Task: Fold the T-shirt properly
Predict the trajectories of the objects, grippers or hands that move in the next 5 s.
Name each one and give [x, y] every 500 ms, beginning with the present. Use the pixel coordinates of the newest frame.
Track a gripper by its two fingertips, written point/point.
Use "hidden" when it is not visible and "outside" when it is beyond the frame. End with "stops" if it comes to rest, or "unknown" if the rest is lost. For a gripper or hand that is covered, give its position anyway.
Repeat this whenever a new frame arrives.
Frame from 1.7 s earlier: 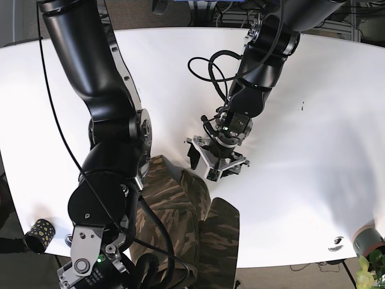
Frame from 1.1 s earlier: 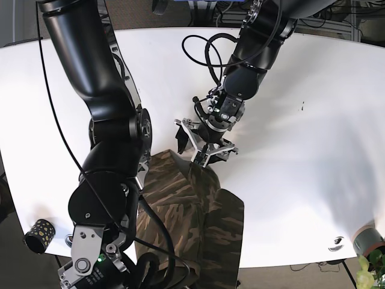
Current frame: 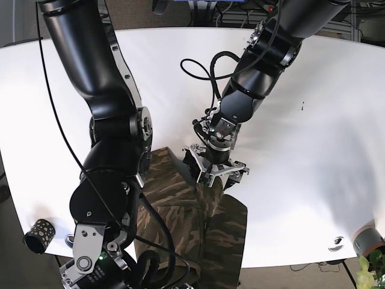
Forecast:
camouflage T-shirt: [187, 229] [186, 229] [187, 229] [202, 226] [216, 215] [225, 199] [235, 184] [241, 175] [247, 170] [249, 165] [240, 156]
robot's left gripper: [222, 193]/[197, 182] [217, 189]/[204, 184] [223, 196]/[223, 196] [282, 201]/[282, 201] [341, 243]/[340, 243] [349, 221]/[349, 221] [347, 175]/[347, 175] [361, 146]/[361, 146] [359, 143]/[359, 143] [359, 140]/[359, 140] [367, 145]/[366, 145]
robot's right gripper: outside outside outside outside outside [139, 254]/[137, 254] [125, 187]/[118, 187] [131, 146]/[116, 146] [162, 154]/[140, 159] [162, 152]/[154, 153] [132, 160]/[131, 160]

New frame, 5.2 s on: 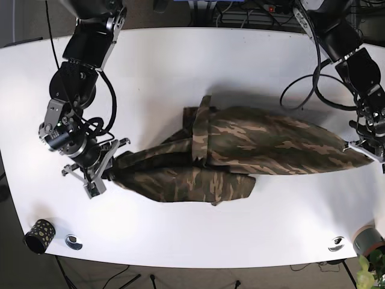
camouflage T-shirt: [236, 153] [231, 207] [226, 262] [220, 200] [206, 164] [206, 144] [207, 126] [210, 122] stops
robot's left gripper: [375, 162]/[375, 162] outside outside [376, 180]/[376, 180] [366, 134]/[366, 134] [372, 117]/[371, 117] [379, 106]/[379, 106] [383, 108]/[383, 108] [383, 108]/[382, 108] outside/[381, 110] [380, 110]/[378, 110]
robot's right gripper: [115, 179]/[113, 180] [105, 249]/[103, 250] outside [80, 221]/[79, 221] [89, 152]/[88, 153] [84, 121]/[82, 121] [91, 95]/[89, 95] [95, 87]/[93, 87] [95, 86]/[94, 86] [93, 84]/[92, 84] [100, 90]/[78, 91]

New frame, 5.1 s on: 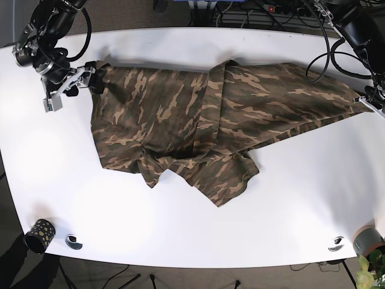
camouflage T-shirt: [209, 120] [209, 120] [209, 120] [209, 120] [209, 121] [213, 120] [214, 115] [212, 109] [210, 103] stops
robot's left gripper: [379, 109]/[378, 110] [380, 110]/[379, 110] [378, 116]/[378, 116] [379, 116]/[379, 116] [379, 116]/[379, 116] [379, 116]/[379, 117] [375, 123]/[374, 124] stops
robot's right gripper: [99, 94]/[76, 96] [124, 152]/[99, 160] [156, 180]/[133, 188] [160, 177]/[140, 182] [150, 181]/[149, 181] [123, 152]/[122, 153] [110, 102]/[109, 102] [110, 62]/[107, 64] [117, 84]/[92, 95] [137, 121]/[113, 131] [135, 135]/[113, 140]

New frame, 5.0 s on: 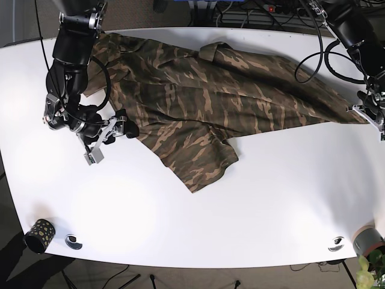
camouflage T-shirt: [209, 101] [207, 101] [206, 100] [180, 143] [147, 197] [124, 215] [126, 209] [140, 207] [147, 172] [149, 142] [152, 134]
robot's left gripper: [374, 123]/[374, 123] [374, 123]/[374, 123] [374, 123]/[374, 123] [364, 169]/[364, 169] [363, 240]/[362, 240] [351, 236]/[333, 234] [302, 217]/[280, 215] [296, 217]/[275, 215] [316, 222]/[294, 220] [303, 208]/[283, 205] [338, 175]/[320, 178]
robot's right gripper: [135, 135]/[113, 140] [160, 130]/[140, 136] [150, 129]/[150, 129] [127, 174]/[126, 174] [103, 251]/[103, 251] [96, 256]/[96, 256] [102, 243]/[101, 243] [130, 194]/[129, 195] [151, 109]/[151, 109] [147, 57]/[147, 57] [146, 72]/[146, 72]

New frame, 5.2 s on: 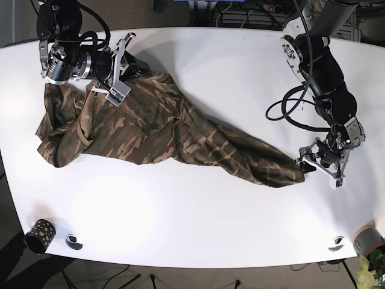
camouflage T-shirt: [153, 130] [153, 130] [152, 131] [150, 131] [168, 153] [186, 176] [204, 211] [211, 239] [204, 232] [201, 203] [203, 174]
robot's left gripper: [327, 168]/[309, 172] [315, 170]/[300, 175] [297, 182]/[283, 188] [290, 179]/[289, 179] [329, 186]/[328, 186] [348, 211]/[347, 211] [361, 286]/[360, 286] outside [362, 279]/[361, 279] [343, 220]/[341, 220] [328, 157]/[327, 156]
robot's right gripper: [146, 73]/[146, 73] [146, 76]/[146, 76] [147, 77]/[147, 77] [135, 92]/[135, 92] [116, 143]/[115, 143] [90, 210]/[90, 210] [73, 287]/[73, 287] outside [63, 276]/[63, 276] [68, 206]/[68, 206] [75, 139]/[74, 139]

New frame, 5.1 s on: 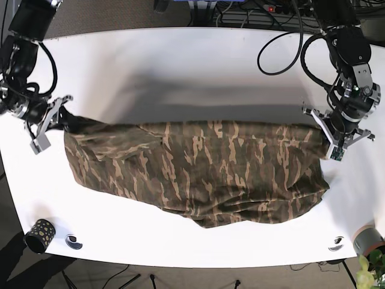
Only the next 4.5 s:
camouflage T-shirt: [203, 168] [214, 143] [215, 136] [215, 133] [214, 131] [216, 127] [217, 133] [214, 156] [212, 184] [212, 200]
robot's left gripper: [329, 147]/[328, 146] [342, 123]/[341, 122] [348, 117]/[347, 116] [348, 115]/[347, 115] [347, 115]/[346, 115] [348, 115]/[347, 115] [350, 132]/[350, 131] [334, 198]/[333, 198] [339, 248]/[338, 248] outside
robot's right gripper: [75, 125]/[75, 125] [95, 86]/[95, 86] [114, 65]/[106, 69] [99, 55]/[88, 55] [110, 70]/[98, 69] [106, 76]/[105, 76] [88, 89]/[87, 89] [81, 149]/[80, 149] [80, 208]/[79, 208] [63, 276]/[63, 276]

